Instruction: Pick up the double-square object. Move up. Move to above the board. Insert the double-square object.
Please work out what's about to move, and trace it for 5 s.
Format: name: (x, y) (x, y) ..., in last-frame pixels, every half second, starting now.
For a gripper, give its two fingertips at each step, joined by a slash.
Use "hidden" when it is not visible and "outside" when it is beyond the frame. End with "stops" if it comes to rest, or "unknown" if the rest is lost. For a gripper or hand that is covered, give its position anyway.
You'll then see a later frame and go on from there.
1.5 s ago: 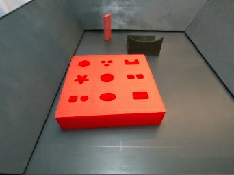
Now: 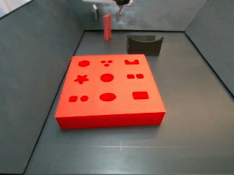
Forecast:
red double-square peg: (107, 27) (104, 27) (102, 25) (102, 20) (102, 16) (102, 13) hidden hidden hidden hidden hidden
gripper: (118, 21)/(100, 19) (110, 25)/(100, 24) (108, 24)/(100, 23) (107, 24)/(99, 23) (107, 16)/(99, 15) (108, 2)/(99, 2) outside outside outside outside outside

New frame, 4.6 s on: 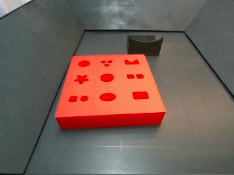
red double-square peg: hidden hidden hidden hidden (125, 4) (133, 24) (131, 35) (132, 44) (137, 50) (140, 53) (137, 60)
gripper: outside outside outside outside outside (146, 19)/(127, 15) (141, 33)/(127, 28) (138, 45)/(129, 38) (140, 51)/(136, 44) (143, 54)/(141, 47) (140, 60)/(137, 53)

